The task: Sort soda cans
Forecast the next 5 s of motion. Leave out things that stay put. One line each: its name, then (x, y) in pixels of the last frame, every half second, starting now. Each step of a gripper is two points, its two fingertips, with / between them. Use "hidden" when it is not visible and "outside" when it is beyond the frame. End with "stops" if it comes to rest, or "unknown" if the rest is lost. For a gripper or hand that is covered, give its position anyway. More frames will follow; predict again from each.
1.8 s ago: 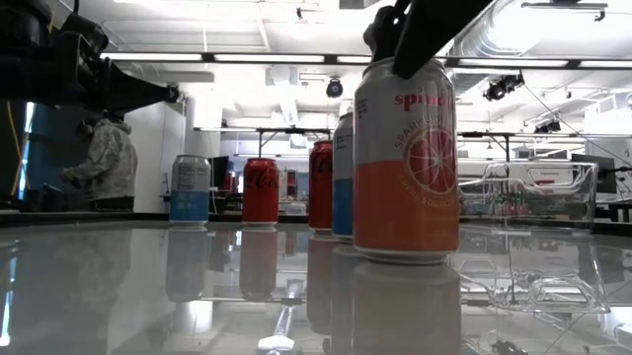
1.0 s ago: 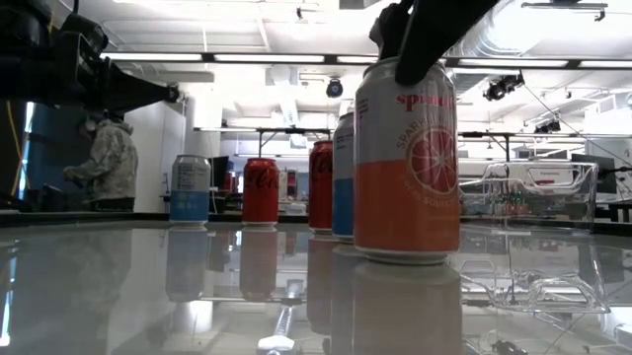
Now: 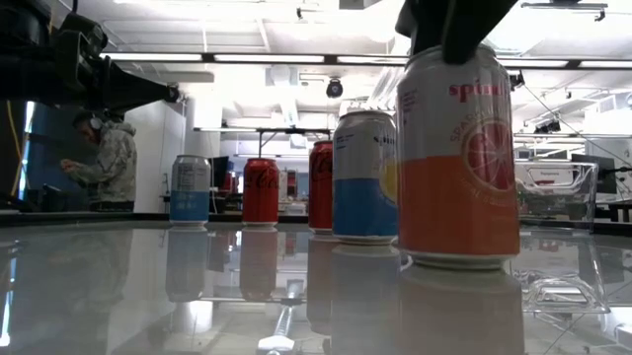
orange and white Spindrift can: (457, 158) (465, 158) (482, 130) (526, 15) hidden hidden hidden hidden hidden hidden hidden
robot's right gripper: (452, 83)/(421, 107) (471, 89)/(418, 119) (488, 101)/(442, 123) outside outside outside outside outside outside outside outside/(615, 136)

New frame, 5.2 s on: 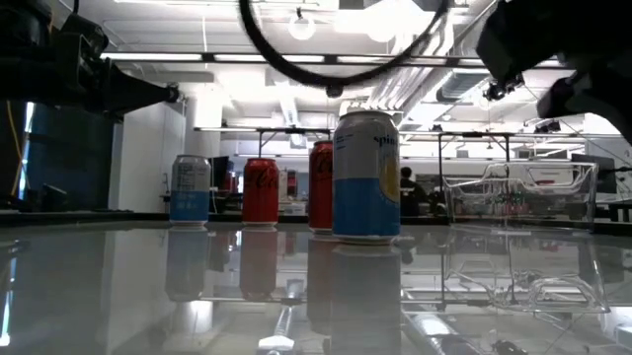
blue and white Spindrift can: (366, 177) (366, 177) (366, 177) (366, 177) (366, 177) (366, 177) (403, 147) (448, 110) (496, 94) (549, 123) (564, 145)
robot's right gripper: outside outside outside (391, 53)/(391, 65) (347, 72)/(347, 99) (346, 136)/(348, 142) (349, 144)/(351, 151) (415, 92)/(419, 104) (475, 67)/(494, 63) (528, 107)/(550, 97) (534, 137)/(558, 129)

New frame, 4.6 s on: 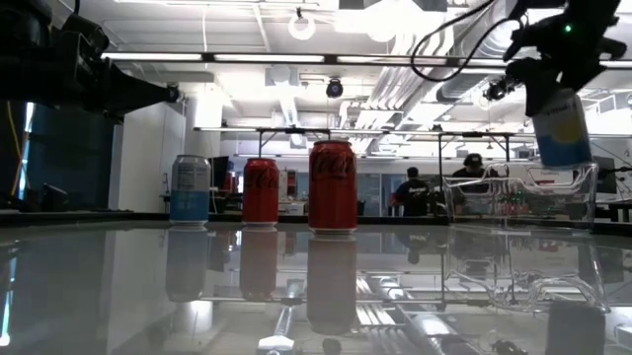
blue and white Spindrift can: (560, 128) (565, 149) (570, 171) (570, 181) (569, 189) (566, 191) stops
robot's left gripper: (169, 95)/(169, 94) (169, 95)/(169, 94) (169, 95)/(169, 94) (169, 95)/(169, 94) (169, 95)/(169, 94) (169, 95)/(169, 94) (169, 95)/(169, 94) (169, 95)/(169, 94) (170, 94)/(170, 93) (166, 89)/(167, 89) (178, 94)/(188, 88)
robot's right gripper: (532, 114)/(555, 105) (540, 145)/(565, 136) (542, 153)/(569, 145) (546, 162)/(574, 153) (542, 175)/(565, 163) (540, 177)/(566, 164) (520, 152)/(549, 141) (456, 135)/(478, 134) (327, 80)/(341, 94) (256, 100)/(271, 109) (354, 85)/(372, 82)

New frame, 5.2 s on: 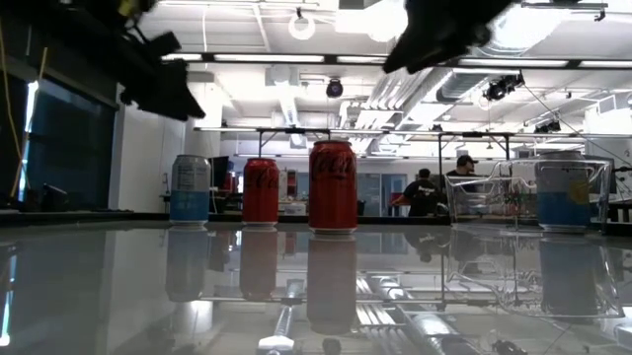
blue and white Spindrift can: (190, 190) (190, 190) (185, 190) (184, 190) (185, 190) (184, 190) (183, 190) (205, 153) (227, 116) (283, 72) (399, 92)
robot's left gripper: (188, 120)/(203, 118) (186, 155)/(203, 154) (184, 164)/(201, 163) (191, 144)/(208, 143) (177, 161)/(198, 159) (181, 153)/(201, 151) (173, 167)/(195, 165) (182, 177)/(203, 175) (200, 149)/(214, 146) (269, 48)/(274, 30) (396, 52)/(406, 29)
robot's right gripper: (384, 70)/(406, 70) (405, 65)/(429, 76) (405, 62)/(429, 73) (405, 62)/(428, 72) (404, 62)/(428, 72) (404, 62)/(428, 72) (404, 61)/(428, 73) (404, 62)/(428, 73) (406, 37)/(430, 50) outside outside

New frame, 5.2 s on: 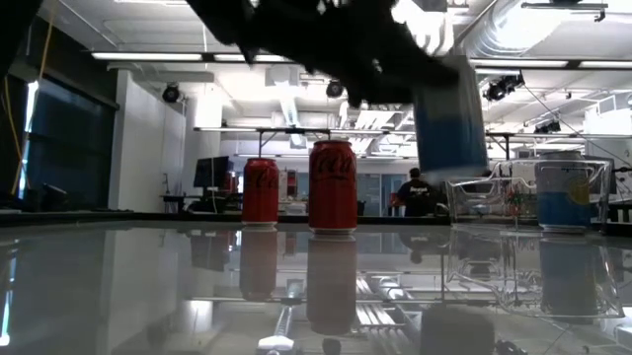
blue and white Spindrift can: (448, 119) (446, 182) (445, 182) (445, 182) (445, 182) (466, 143) (486, 103) (504, 114) (519, 157) (523, 180) (523, 183)
robot's left gripper: (426, 96)/(442, 80) (427, 155)/(446, 145) (416, 107)/(429, 82) (309, 3)/outside (241, 2)/outside (225, 26)/(233, 26) (222, 31)/(230, 32) (207, 25)/(217, 31) stops
robot's right gripper: outside outside (494, 4)/(499, 29) (445, 75)/(453, 91) (426, 134)/(431, 143) (436, 162)/(438, 165) (446, 78)/(454, 80) (508, 103)/(526, 98) (502, 148)/(529, 144) (505, 171)/(535, 168) (501, 180)/(537, 177)

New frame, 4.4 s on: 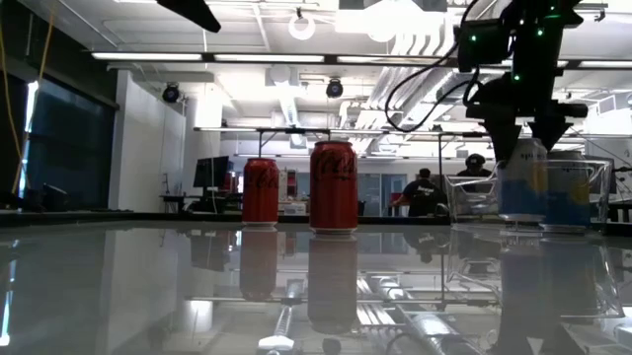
red Coca-Cola can: (334, 187) (334, 187) (334, 187) (334, 187) (334, 187) (332, 186) (297, 175) (180, 156) (156, 161) (147, 166) (148, 166)
robot's left gripper: (207, 23)/(217, 30) (206, 24)/(217, 30) (206, 24)/(217, 30) (194, 43)/(204, 49) (161, 81)/(173, 81) (159, 68)/(167, 60) (160, 65)/(169, 58) (161, 65)/(169, 57) (160, 68)/(163, 54) (164, 59)/(136, 31) (178, 84)/(141, 57)
robot's right gripper: (505, 168)/(534, 165) (503, 181)/(538, 178) (474, 150)/(509, 151) (387, 72)/(408, 88) (329, 108)/(342, 123) (316, 155)/(328, 163) (294, 127)/(304, 142) (146, 111)/(169, 133) (129, 112)/(163, 143) (162, 54)/(197, 80) (327, 99)/(365, 91)

